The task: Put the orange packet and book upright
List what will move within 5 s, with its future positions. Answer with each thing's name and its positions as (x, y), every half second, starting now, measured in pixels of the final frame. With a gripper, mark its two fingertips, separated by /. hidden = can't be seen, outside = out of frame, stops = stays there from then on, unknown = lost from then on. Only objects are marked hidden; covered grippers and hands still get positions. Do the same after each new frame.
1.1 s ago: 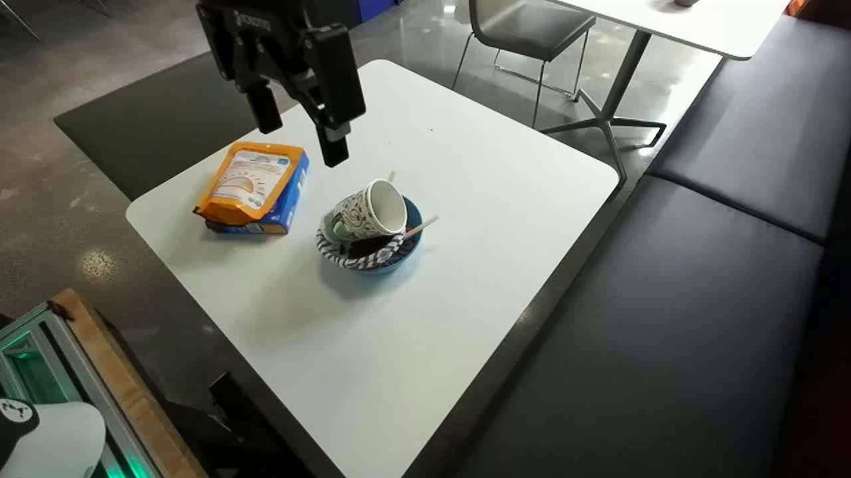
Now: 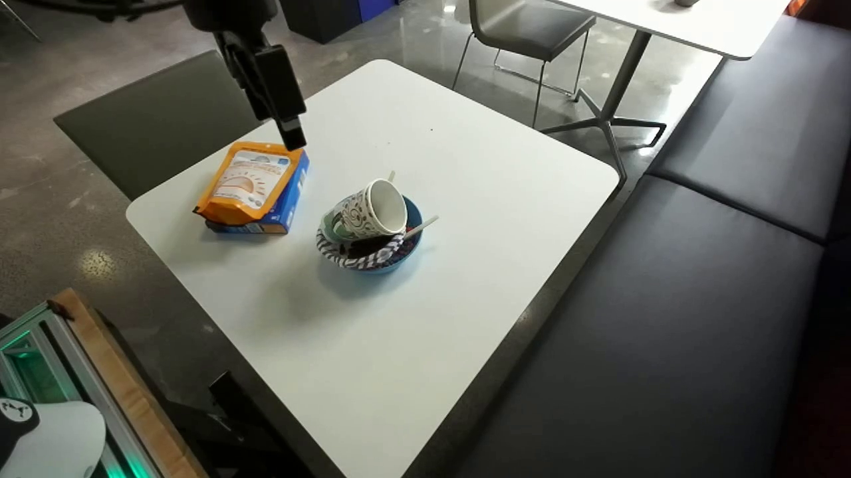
gripper: (298, 148)/(268, 120) (265, 153)/(265, 124) (248, 150)/(262, 128) (246, 154)/(255, 140) (253, 152)/(261, 138) (262, 148)/(269, 137) (280, 158)/(286, 150) (283, 165)/(290, 161) (283, 170)/(289, 169) (281, 166)/(284, 166) (282, 165)/(283, 165)

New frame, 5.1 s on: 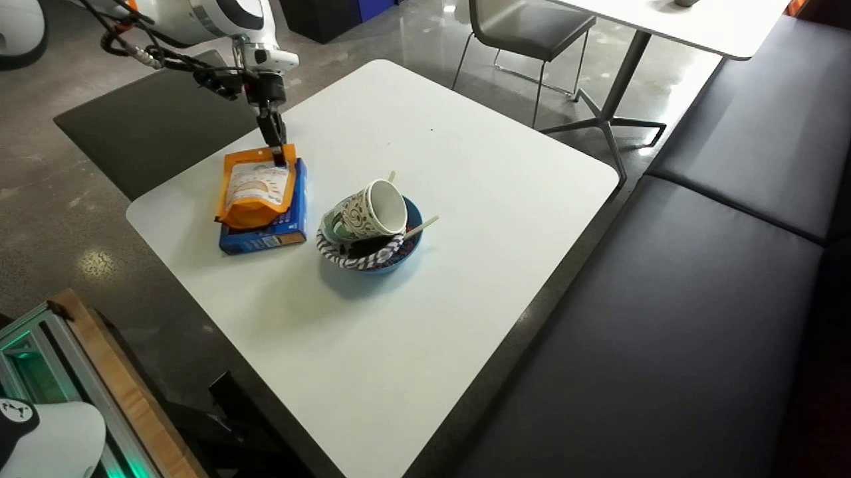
orange snack packet: (257, 186) (259, 159) (271, 111) (284, 94) (297, 99) (310, 105) (316, 115) (319, 125) stops
blue book-shaped box: (265, 206) (268, 177) (282, 125) (295, 102) (305, 102) (316, 102) stops
gripper: (282, 165)/(282, 165) (279, 142)/(279, 142) (283, 78)/(283, 77) (300, 42)/(300, 40) (325, 52)/(325, 50) (326, 66)/(326, 63) (325, 77)/(324, 71) (329, 102)/(322, 71) (312, 102)/(300, 61) (303, 88)/(288, 48) (302, 91)/(295, 53)

